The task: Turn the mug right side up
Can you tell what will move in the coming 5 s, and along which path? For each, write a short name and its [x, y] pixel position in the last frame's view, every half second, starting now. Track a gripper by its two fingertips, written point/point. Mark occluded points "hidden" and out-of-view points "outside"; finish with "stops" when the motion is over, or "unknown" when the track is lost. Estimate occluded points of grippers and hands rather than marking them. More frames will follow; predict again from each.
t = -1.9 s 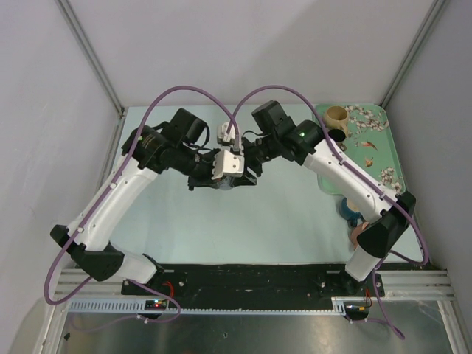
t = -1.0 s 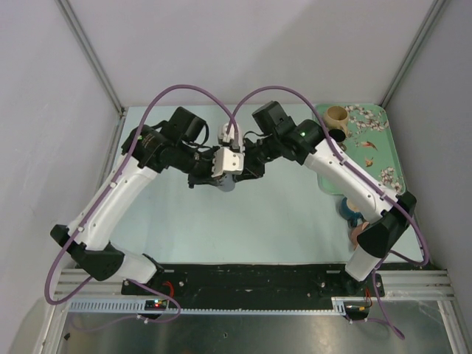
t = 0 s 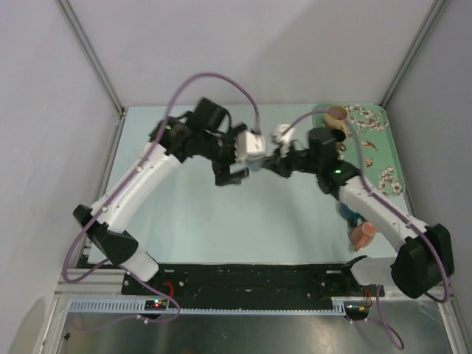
grey-blue mug: [255, 161] [325, 143] [373, 141] [373, 127] [369, 117] [363, 115] [373, 116] stops
dark blue mug: [353, 209] [353, 209] [353, 209] [353, 209] [353, 209] [353, 209] [353, 209] [353, 209] [353, 209] [353, 209] [330, 205]
robot's left gripper: [237, 154]/[238, 183] [214, 137]/[223, 165] [196, 147]/[209, 169] [194, 139]/[209, 159] [193, 128]/[209, 148] [188, 123]/[205, 141] [189, 118]/[205, 138] [185, 119]/[203, 138] [168, 150]/[191, 164] [169, 167]/[192, 182] [167, 167]/[190, 182]
robot's right gripper: [265, 162]/[266, 160] [315, 146]/[317, 145] [374, 159]/[377, 159] [373, 146]/[375, 146] [372, 126]/[374, 125] [369, 123]/[371, 122] [373, 133]/[386, 127] [377, 130]/[401, 126] [345, 158]/[372, 161] [341, 199]/[366, 206] [317, 199]/[342, 199]

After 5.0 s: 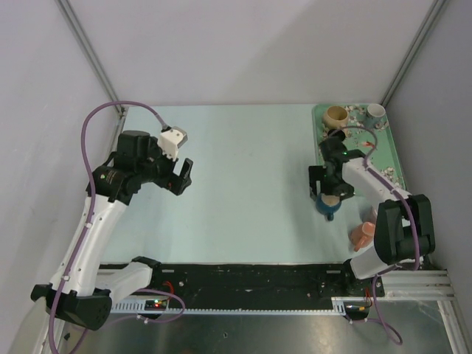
dark blue mug: [328, 205] [318, 206] [316, 204] [316, 200] [310, 196] [299, 192] [283, 184] [263, 170] [247, 159] [238, 159] [229, 176]
robot's left gripper: [167, 167]/[190, 182] [168, 168]/[190, 182] [168, 168]/[190, 183] [168, 171]/[190, 186] [170, 172]/[192, 187] [178, 174]/[195, 194] [209, 141]/[214, 172] [233, 154]/[232, 176] [235, 144]/[235, 159] [235, 151]/[235, 152] [230, 165]/[230, 165]
robot's right gripper: [315, 199]/[340, 199] [305, 203]/[331, 202] [313, 217]/[329, 220] [314, 215]/[317, 215] [309, 213]/[311, 213] [299, 210]/[301, 210] [283, 203]/[285, 203] [262, 185]/[264, 186] [245, 182]/[246, 183] [235, 184]/[236, 184] [239, 177]/[251, 180]

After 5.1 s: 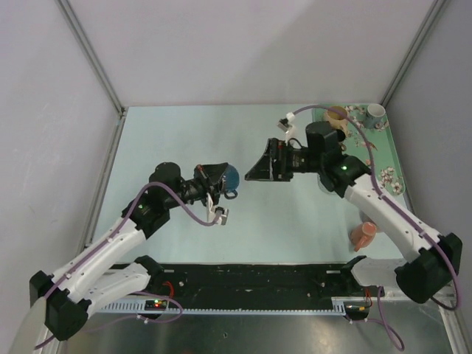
dark blue mug: [227, 179] [212, 195] [211, 201] [216, 200] [223, 199] [279, 176] [337, 147] [360, 136] [366, 134] stops
robot's left gripper: [227, 167]/[227, 167] [213, 180]/[213, 180] [208, 189]/[208, 189] [206, 188]/[206, 188] [199, 171]/[207, 196] [196, 154]/[208, 183] [189, 146]/[204, 173] [188, 140]/[205, 163] [188, 131]/[206, 153] [190, 126]/[207, 147] [186, 127]/[204, 149]
robot's right gripper: [245, 177]/[258, 178] [254, 213]/[256, 187] [223, 201]/[223, 185] [219, 194]/[219, 191] [229, 192]/[229, 191] [279, 179]/[280, 177] [375, 142]/[377, 142] [378, 141]/[380, 141] [373, 133]/[375, 132] [367, 145]/[385, 140] [388, 127]/[416, 131]

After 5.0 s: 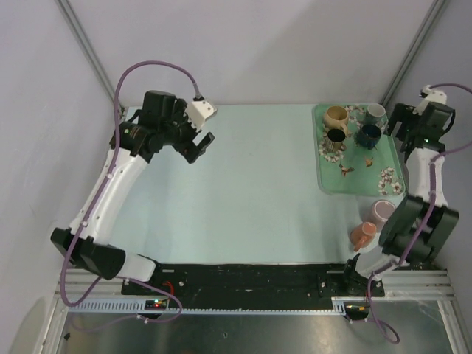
mauve mug with black handle: [381, 215] [381, 215] [381, 215] [377, 217] [363, 217] [335, 210] [290, 188] [256, 167] [239, 159] [221, 163] [204, 176]
salmon-orange mug: [363, 235] [363, 235] [363, 235] [361, 239] [359, 244] [358, 248] stops
robot's left gripper: [186, 129]/[204, 151] [180, 147]/[198, 171] [181, 157]/[198, 182] [177, 162]/[194, 187] [177, 163]/[194, 189] [181, 167]/[197, 191] [200, 178]/[214, 199] [225, 157]/[233, 176] [236, 168]/[236, 169] [223, 174]/[223, 174] [204, 191]/[204, 192]
robot's right gripper: [391, 126]/[418, 133] [397, 191]/[412, 215] [407, 219]/[402, 243] [398, 216]/[393, 233] [387, 217]/[387, 219] [341, 194]/[342, 196] [277, 158]/[279, 158] [252, 145]/[253, 144] [236, 139]/[237, 137] [252, 146]/[272, 136] [254, 205]/[262, 177]

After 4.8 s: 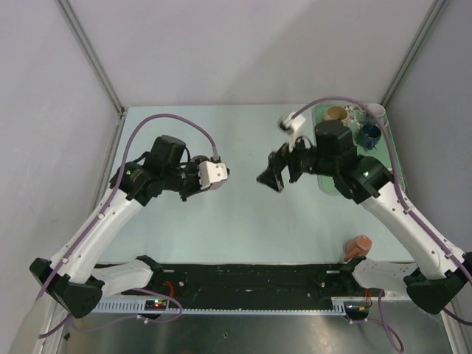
mauve mug with black handle: [206, 172] [201, 182] [207, 185] [225, 183] [300, 163] [332, 164] [335, 164] [335, 168] stops
salmon-orange mug: [358, 248] [358, 248] [358, 248] [358, 248] [358, 248] [358, 248] [358, 248] [358, 248] [358, 248] [348, 243] [312, 223]
robot's left gripper: [208, 187]/[208, 188] [202, 200]/[202, 201] [202, 200]/[202, 200] [201, 178]/[203, 209] [197, 156]/[205, 186] [197, 155]/[206, 185] [195, 153]/[204, 183] [195, 152]/[204, 182] [190, 165]/[202, 193] [183, 177]/[195, 206] [179, 173]/[193, 201]
robot's right gripper: [258, 178]/[274, 160] [233, 197]/[235, 175] [218, 192]/[219, 185] [232, 187]/[233, 183] [313, 169]/[316, 168] [346, 172]/[348, 172] [336, 170]/[338, 169] [339, 176]/[362, 172] [372, 182]/[393, 201] [362, 219]/[370, 246] [306, 211]/[323, 231]

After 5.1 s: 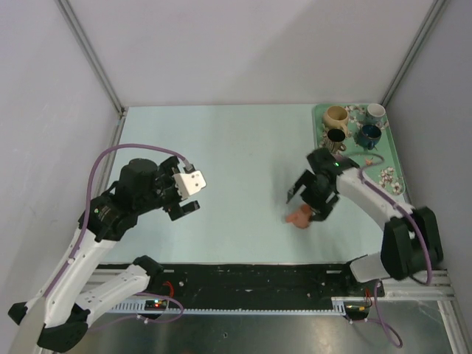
salmon-orange mug: [299, 216] [295, 211] [291, 207] [289, 205] [285, 199] [263, 159] [231, 158] [219, 157] hidden hidden hidden
robot's left gripper: [179, 172]/[193, 201] [177, 171]/[191, 200] [173, 170]/[188, 198] [173, 170]/[188, 198] [176, 172]/[191, 199] [200, 164]/[212, 195] [224, 157]/[227, 182] [222, 170]/[222, 172] [203, 195]/[203, 196] [207, 196]/[206, 197] [206, 198]/[205, 200]
robot's right gripper: [289, 203]/[309, 220] [261, 208]/[284, 193] [275, 210]/[282, 188] [281, 209]/[283, 200] [276, 195]/[276, 194] [266, 143]/[267, 142] [233, 146]/[234, 144] [230, 168]/[247, 139] [240, 187]/[250, 163] [219, 192]/[224, 177] [220, 196]/[222, 185]

